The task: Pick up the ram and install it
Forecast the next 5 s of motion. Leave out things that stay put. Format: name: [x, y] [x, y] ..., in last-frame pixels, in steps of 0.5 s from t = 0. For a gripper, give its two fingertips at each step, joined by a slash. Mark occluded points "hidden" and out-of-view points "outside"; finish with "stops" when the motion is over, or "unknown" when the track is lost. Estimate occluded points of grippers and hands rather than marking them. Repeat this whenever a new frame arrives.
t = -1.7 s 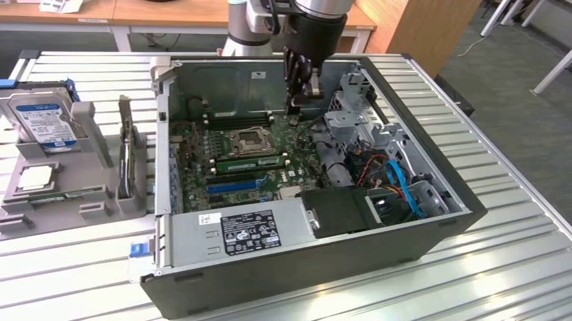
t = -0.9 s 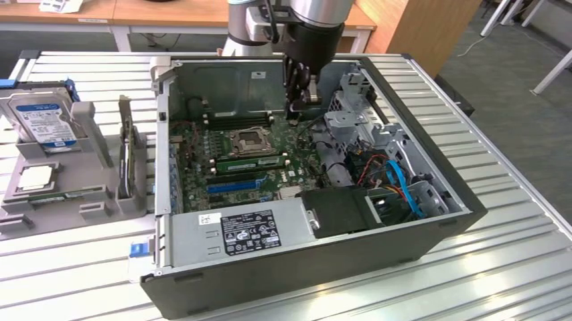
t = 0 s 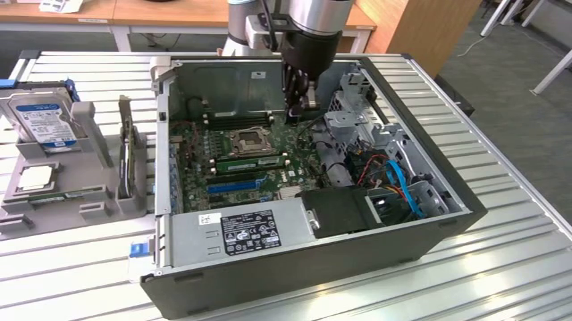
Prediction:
black robot gripper: [290, 123]/[291, 120] [290, 125]/[291, 123] [290, 128]/[291, 125] [290, 129]/[291, 126] [290, 130]/[290, 127] [290, 130]/[290, 128] [290, 131]/[290, 129] [289, 133]/[290, 130] [289, 134]/[290, 132] stops

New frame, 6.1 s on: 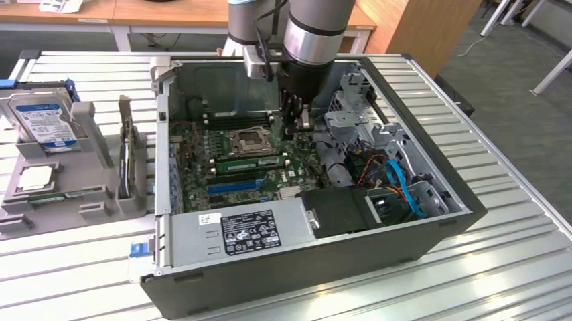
black robot gripper: [287, 140]/[288, 137] [287, 141]/[288, 138] [286, 142]/[287, 139] [286, 143]/[287, 140] [286, 144]/[287, 141] [286, 145]/[287, 143] [286, 147]/[287, 144] [285, 148]/[286, 145] stops

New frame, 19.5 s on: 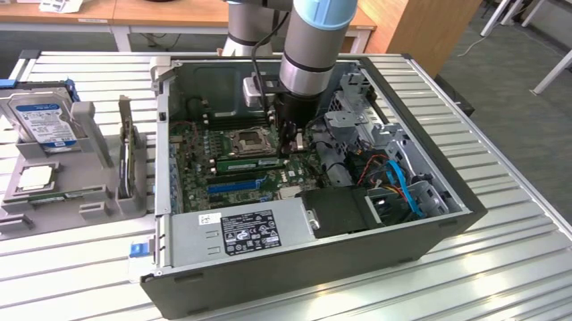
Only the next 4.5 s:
black robot gripper: [282, 159]/[283, 156] [283, 157]/[284, 154] [283, 156]/[284, 153] [284, 154]/[285, 151] [283, 154]/[284, 151] [281, 154]/[282, 151] [279, 154]/[280, 151] [275, 155]/[276, 152] [271, 155]/[272, 153] [266, 156]/[267, 154]

